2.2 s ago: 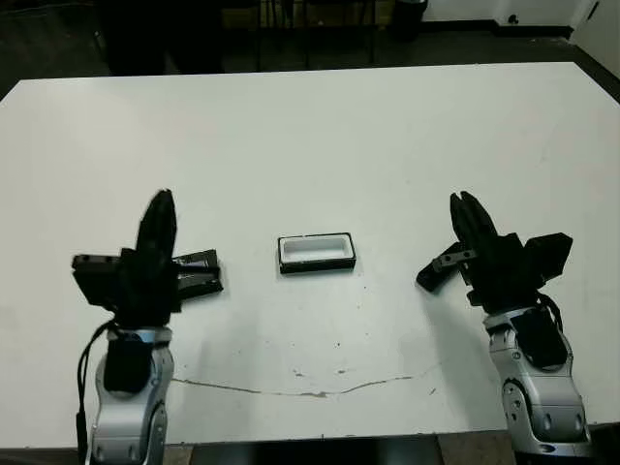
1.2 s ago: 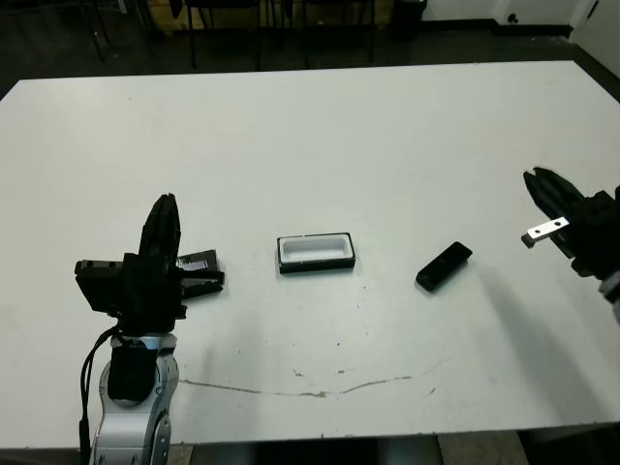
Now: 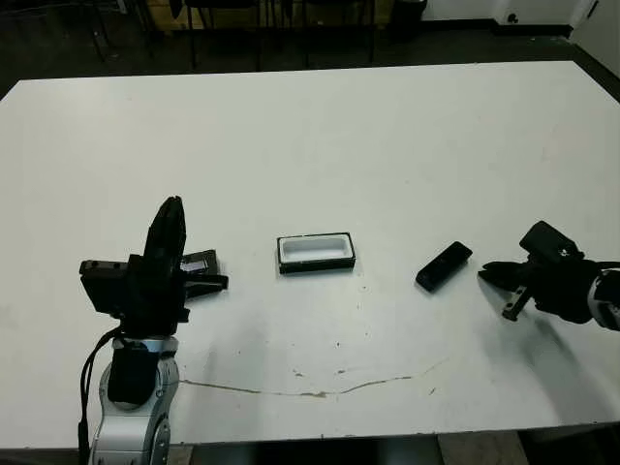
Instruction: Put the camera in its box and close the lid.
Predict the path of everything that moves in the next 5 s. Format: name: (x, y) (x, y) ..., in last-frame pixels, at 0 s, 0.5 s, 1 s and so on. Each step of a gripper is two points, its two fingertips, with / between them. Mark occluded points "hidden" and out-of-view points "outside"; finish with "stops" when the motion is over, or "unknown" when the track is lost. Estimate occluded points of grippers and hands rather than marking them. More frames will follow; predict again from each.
small black camera: (444, 266) (436, 263) (420, 259) (411, 258) stops
left gripper: (170, 198)/(179, 197) (171, 201)/(180, 200) (172, 203)/(180, 203) (173, 204)/(181, 203) (174, 205)/(182, 204) (175, 206)/(183, 205) (175, 207)/(184, 206) (174, 208)/(182, 207) (172, 210)/(180, 209) stops
right gripper: (478, 273)/(482, 266) (455, 257)/(458, 252) (427, 246)/(430, 240) (409, 242)/(413, 236) (443, 222)/(449, 216) (430, 233)/(450, 221) (402, 253)/(439, 233) (385, 268)/(436, 244) (377, 277)/(438, 254) (380, 278)/(439, 259) (395, 276)/(437, 263)

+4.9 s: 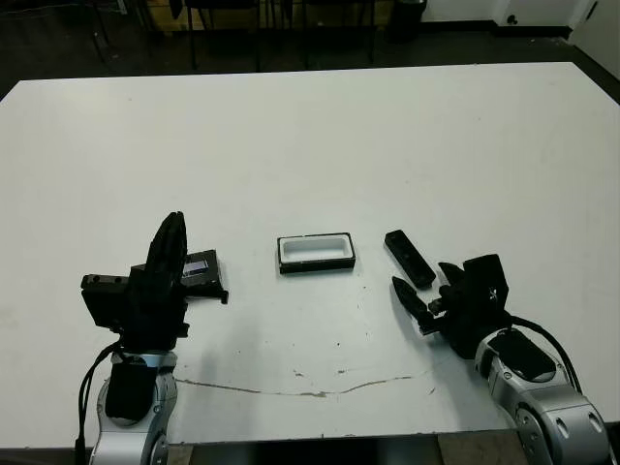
small black camera: (410, 259) (409, 258) (425, 239) (392, 232) (359, 225) (325, 218) (328, 227) (331, 237) (332, 243) (319, 246) (310, 247)
right gripper: (392, 276)/(439, 263) (405, 273)/(430, 266) (422, 254)/(447, 247) (395, 244)/(412, 232) (368, 234)/(377, 217) (341, 224)/(343, 201) (344, 234)/(345, 211) (347, 244)/(346, 221) (347, 251)/(347, 227) (336, 254)/(336, 230) (333, 250)/(332, 223)

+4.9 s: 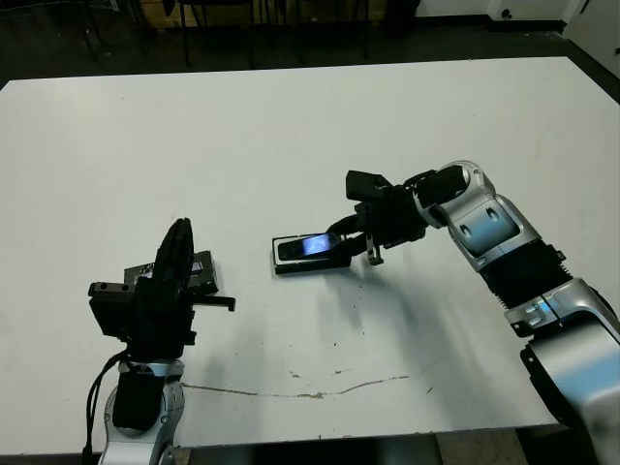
left gripper: (179, 219)/(188, 218) (179, 219)/(188, 218) (181, 219)/(189, 218) (170, 207)/(185, 219) (157, 193)/(180, 221) (155, 194)/(178, 236) (168, 219)/(180, 271) (180, 236)/(181, 291) (179, 247)/(180, 297) (171, 258)/(176, 302) (170, 263)/(177, 302)
right gripper: (327, 254)/(326, 231) (354, 232)/(354, 193) (364, 210)/(383, 149) (388, 198)/(406, 152) (416, 189)/(426, 167) (432, 186)/(437, 178) (431, 192)/(435, 184) (432, 196)/(437, 188) stops

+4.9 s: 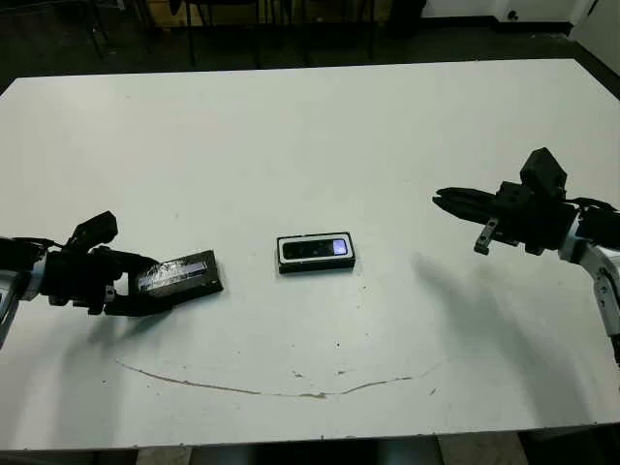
black box lid: (176, 280) (202, 263) (228, 246) (253, 234) (276, 239) (291, 243) (308, 245) (322, 248) (321, 250) stops
left gripper: (165, 266)/(172, 306) (189, 252)/(198, 288) (213, 237)/(223, 269) (237, 226)/(247, 256) (262, 231)/(266, 261) (277, 234)/(283, 268) (294, 235)/(302, 272) (307, 235)/(315, 273) (314, 234)/(319, 277) (309, 232)/(310, 286) (281, 233)/(279, 290)
right gripper: (432, 200)/(436, 192) (428, 201)/(432, 193) (424, 202)/(428, 195) (422, 204)/(426, 196) (422, 205)/(427, 198) (423, 206)/(427, 199) (423, 208)/(427, 200) (420, 210)/(425, 202) (419, 213)/(424, 205) (418, 216)/(423, 208) (415, 215)/(419, 208)

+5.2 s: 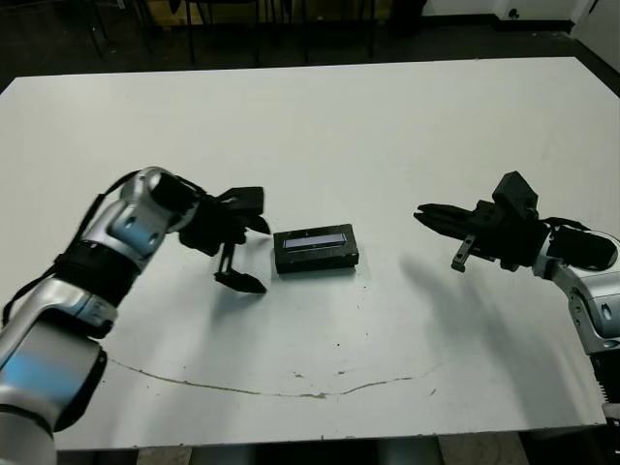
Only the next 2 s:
left gripper: (270, 233)/(266, 292) (286, 190)/(300, 224) (302, 164)/(326, 177) (313, 204)/(326, 212) (320, 228)/(325, 232)

